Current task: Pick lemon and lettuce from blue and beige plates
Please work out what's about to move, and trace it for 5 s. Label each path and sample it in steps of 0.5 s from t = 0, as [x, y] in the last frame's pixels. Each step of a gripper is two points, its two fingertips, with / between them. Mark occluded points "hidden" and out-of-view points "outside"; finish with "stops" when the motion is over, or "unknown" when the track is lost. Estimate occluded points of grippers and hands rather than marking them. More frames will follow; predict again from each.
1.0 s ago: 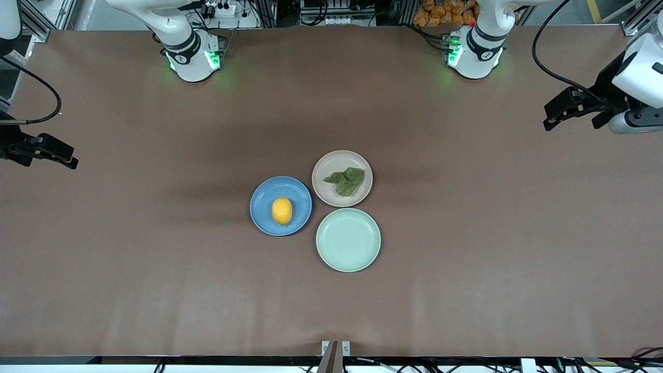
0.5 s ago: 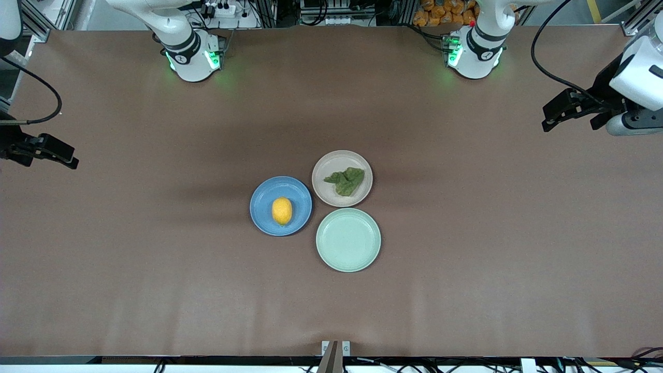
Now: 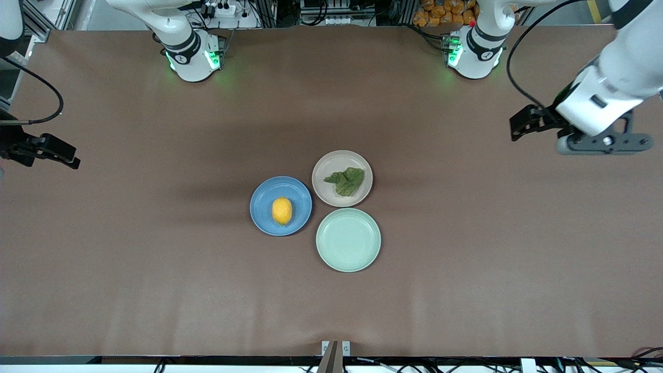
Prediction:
yellow lemon: [282, 211] [282, 211] [282, 211] [282, 211] [282, 211] [282, 211] [281, 213] [258, 215] [201, 212] [178, 211] [168, 211]
robot's left gripper: [514, 138]/[557, 138] [423, 158]/[461, 158] [362, 162]/[396, 159] [321, 170]/[351, 168] [330, 182]/[358, 180] [327, 181]/[353, 181] [328, 178]/[354, 179] [332, 178]/[345, 178] [336, 180]/[338, 180] [337, 181]/[339, 181] [376, 197]/[378, 197]
robot's right gripper: [34, 163]/[77, 165] [71, 168]/[111, 171] [158, 185]/[191, 193] [215, 201]/[243, 210] [253, 205]/[279, 215] [268, 201]/[292, 211] [274, 205]/[291, 212] [254, 205]/[273, 212] [188, 203]/[210, 206] [138, 203]/[160, 202] [131, 200]/[150, 198]

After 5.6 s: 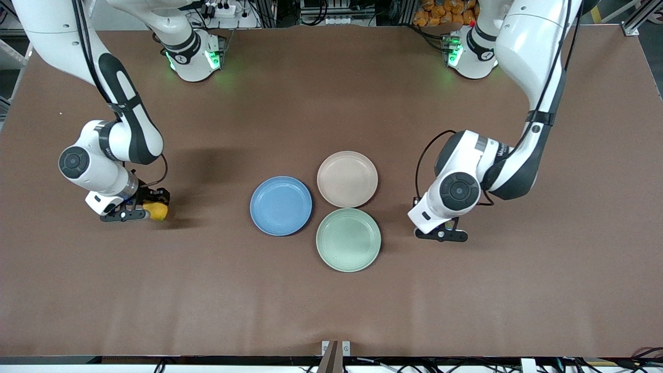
robot's left gripper: [432, 207]/[434, 207] [448, 204]/[450, 204] [465, 208]/[468, 209] [460, 202]/[484, 204] [459, 179]/[493, 182] [479, 158]/[517, 160] [492, 135]/[534, 138] [504, 130]/[550, 134] [514, 135]/[560, 137] [514, 133]/[561, 135] [513, 128]/[559, 130]
robot's right gripper: [147, 204]/[166, 203] [133, 206]/[161, 203] [100, 186]/[131, 188] [70, 166]/[105, 171] [30, 152]/[69, 157] [14, 146]/[55, 151] [25, 145]/[67, 149] [32, 144]/[74, 146] stops

